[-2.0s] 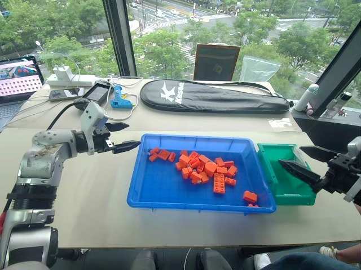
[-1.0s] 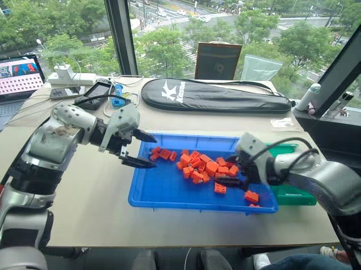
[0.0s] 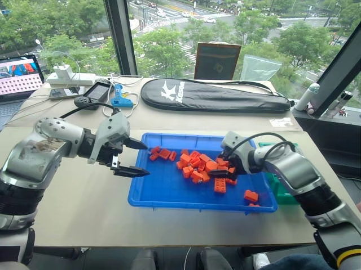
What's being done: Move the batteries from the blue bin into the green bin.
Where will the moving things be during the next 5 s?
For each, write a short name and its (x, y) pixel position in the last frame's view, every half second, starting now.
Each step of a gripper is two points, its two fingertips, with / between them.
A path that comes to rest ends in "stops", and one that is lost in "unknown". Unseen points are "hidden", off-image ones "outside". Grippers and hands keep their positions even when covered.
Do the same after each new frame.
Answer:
gray battery: hidden hidden (213, 161) (213, 161) (213, 161) (214, 160) (277, 137) hidden hidden hidden hidden
rounded red brick: (211, 168) (218, 160) (235, 190) (237, 199) stops
left gripper: (148, 148)/(150, 173) (149, 147)/(151, 173) (153, 146)/(155, 171) (154, 147)/(155, 172) (153, 146)/(154, 172) (153, 146)/(155, 172) (161, 142)/(162, 167) (164, 142)/(164, 167) (160, 144)/(159, 169) stops
right gripper: (216, 159)/(208, 173) (219, 152)/(214, 161) (238, 171)/(233, 186) (228, 149)/(220, 166) (218, 155)/(211, 167) (215, 157)/(212, 161) (278, 137)/(275, 141) (292, 151)/(279, 160) (233, 161)/(221, 177) (215, 166)/(205, 182) (227, 161)/(219, 174)

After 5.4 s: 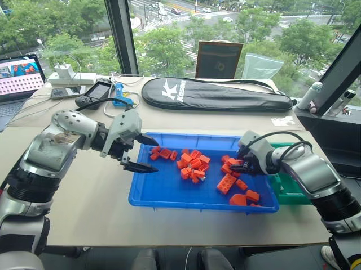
gray battery: (200, 177) (200, 177) (193, 176) hidden hidden hidden (189, 179) (190, 179) (191, 177) (246, 147) (280, 172)
small red brick: (199, 174) (199, 174) (196, 173) (196, 176) (196, 178) (196, 181) hidden hidden (210, 184) (213, 185) (210, 184)
small red brick: (194, 178) (194, 178) (189, 180) (188, 182) (189, 184) (190, 185) (192, 190) stops
small red brick: (184, 174) (184, 174) (180, 176) (179, 177) (179, 177) (180, 177) (177, 178) (175, 178) (176, 178) (178, 178) (175, 178)
right gripper: (237, 156)/(230, 168) (211, 170)/(200, 186) (203, 171)/(194, 181) (198, 170)/(190, 178) (192, 167)/(184, 178) (187, 164)/(178, 178) (189, 172)/(183, 181) (190, 174)/(185, 183) (190, 174)/(187, 179) (244, 145)/(241, 149) (283, 146)/(271, 161)

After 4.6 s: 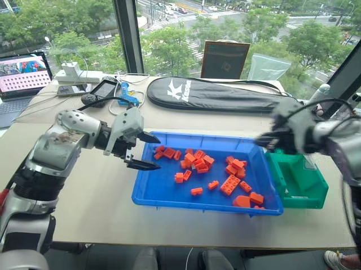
gray battery: (260, 140) (285, 181) (283, 181) hidden hidden (284, 183) hidden (284, 183) hidden (282, 181) hidden
rounded red brick: (241, 201) (237, 199) (237, 199) (239, 200) (239, 200) (237, 199) stops
long red brick: (230, 184) (225, 182) (225, 182) (227, 183) (227, 183) (226, 182) (226, 182) (226, 182) (226, 182) (223, 181) (223, 181)
small red brick: (245, 186) (240, 184) (241, 184) (243, 184) (243, 184) (241, 183) (241, 183) hidden (241, 183) (239, 182) (240, 185)
small red brick: (213, 185) (209, 183) (209, 183) (210, 184) (210, 184) (209, 183) stops
left gripper: (161, 142)/(161, 167) (164, 143)/(164, 168) (160, 144)/(159, 169) (155, 147)/(155, 172) (155, 148)/(155, 173) (155, 148)/(155, 174) (156, 148)/(155, 174) (150, 149)/(150, 175) (151, 146)/(151, 172) (155, 147)/(154, 172) (155, 146)/(154, 171)
right gripper: (258, 138)/(254, 142) (289, 147)/(275, 165) (234, 137)/(220, 151) (201, 157)/(193, 170) (212, 154)/(207, 165) (216, 151)/(210, 162) (194, 152)/(184, 169) (181, 155)/(172, 167) (182, 144)/(177, 151) (220, 150)/(215, 156) (207, 142)/(194, 154)

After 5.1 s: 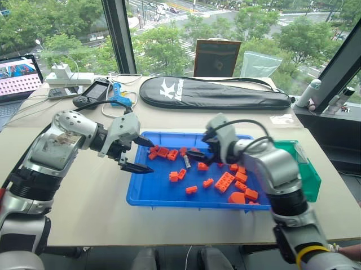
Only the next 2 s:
gray battery: (187, 162) (185, 162) (185, 162) (199, 165) (266, 161)
left gripper: (155, 146)/(154, 171) (155, 146)/(154, 170) (155, 145)/(154, 170) (159, 140)/(160, 165) (179, 118)/(183, 143)
right gripper: (202, 140)/(186, 152) (185, 146)/(177, 166) (185, 159)/(180, 164) (200, 163)/(196, 167) (267, 159)/(262, 163)

